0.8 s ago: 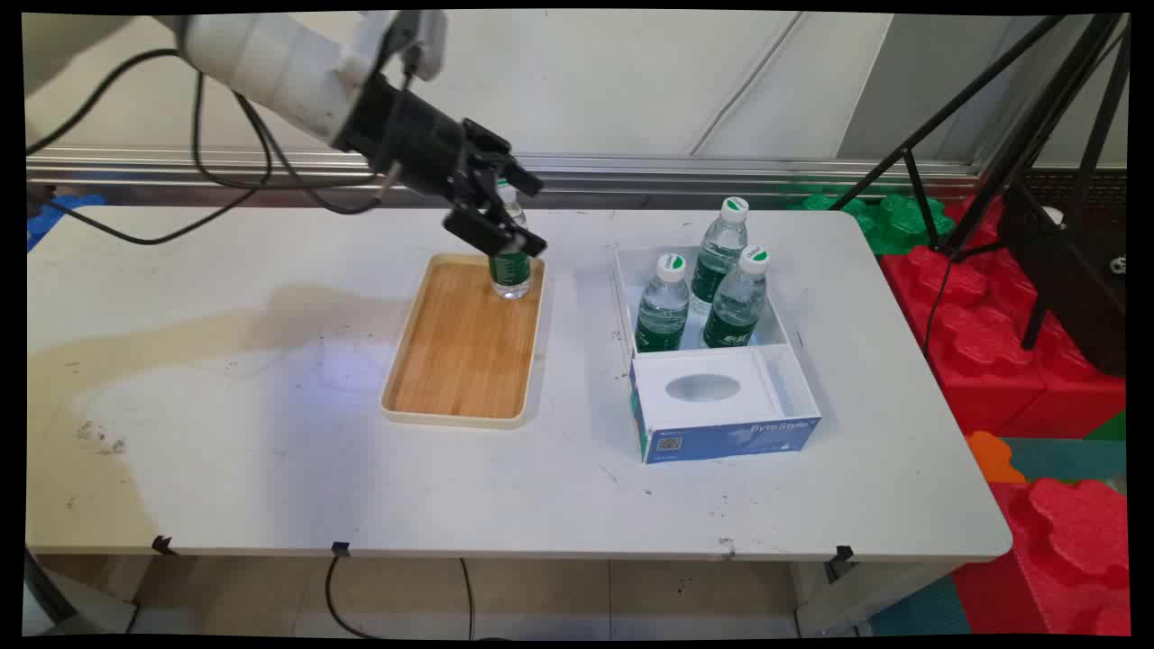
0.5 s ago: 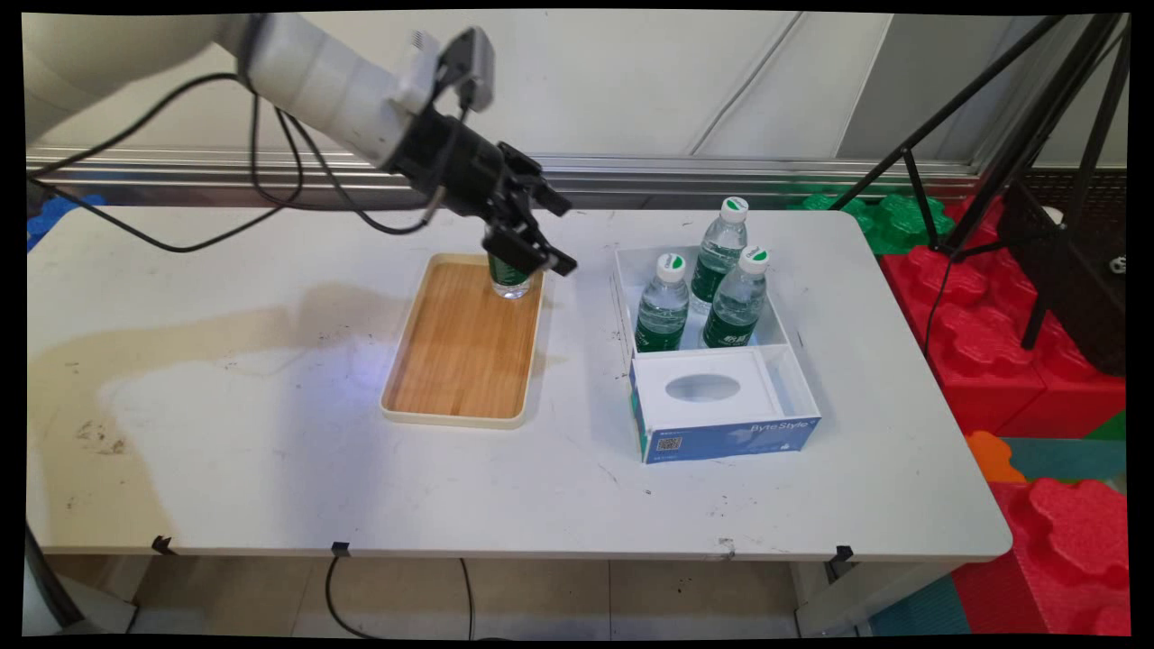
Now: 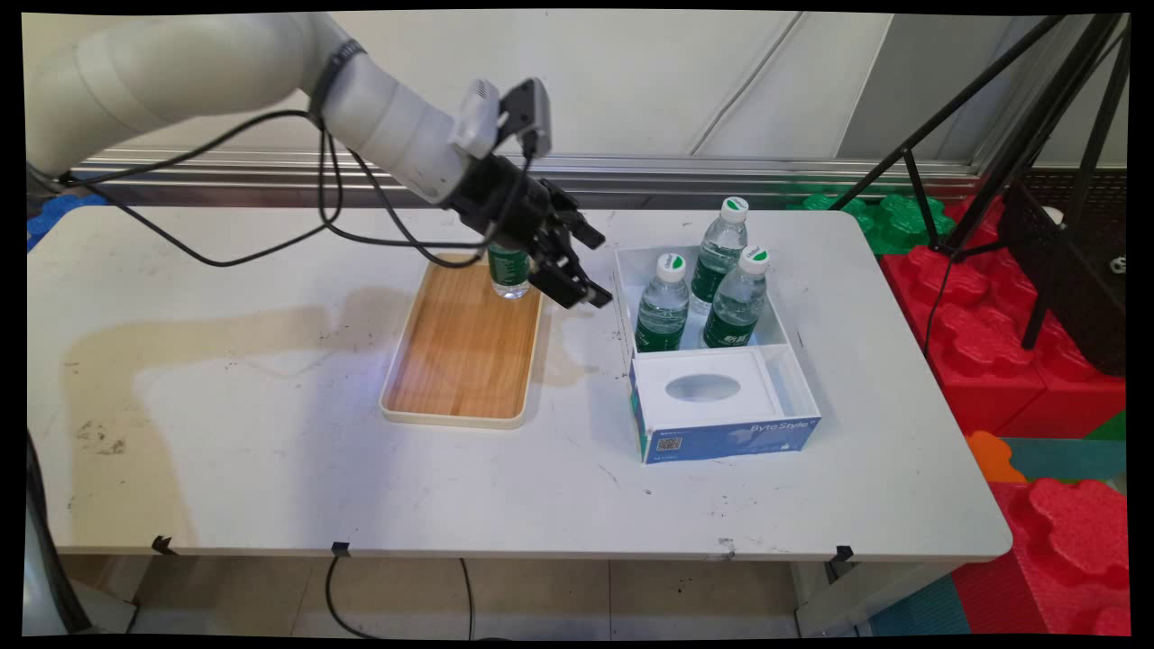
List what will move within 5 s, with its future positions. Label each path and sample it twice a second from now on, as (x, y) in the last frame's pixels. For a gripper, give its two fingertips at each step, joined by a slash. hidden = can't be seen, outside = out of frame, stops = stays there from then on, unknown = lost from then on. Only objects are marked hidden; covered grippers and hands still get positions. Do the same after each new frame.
water bottle with green label: (662, 312) (662, 312) (662, 312) (664, 311) (665, 310) (665, 300) (654, 268) (634, 235) (575, 221) (515, 227) (486, 250)
black robot gripper: (606, 301)/(600, 242) (640, 321)/(634, 262) (667, 333)/(659, 278) (681, 331)/(674, 288) (685, 328)/(682, 294) (685, 315)/(680, 280) (675, 283)/(670, 246) (655, 250)/(652, 211) (597, 235)/(593, 194) (536, 239)/(535, 199) (505, 263)/(506, 225)

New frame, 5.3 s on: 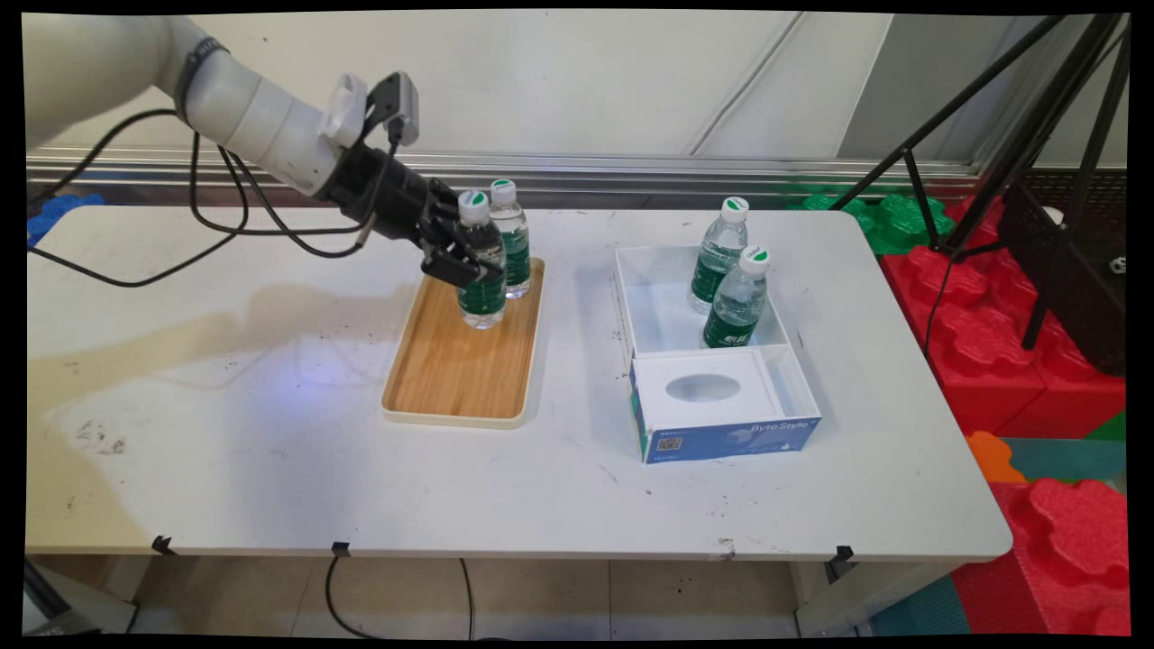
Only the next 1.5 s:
water bottle with green label: (478, 263) (488, 274) (499, 281) (503, 285)
black robot gripper: (496, 276)/(498, 240) (506, 288)/(508, 253) (517, 296)/(519, 261) (521, 301)/(523, 267)

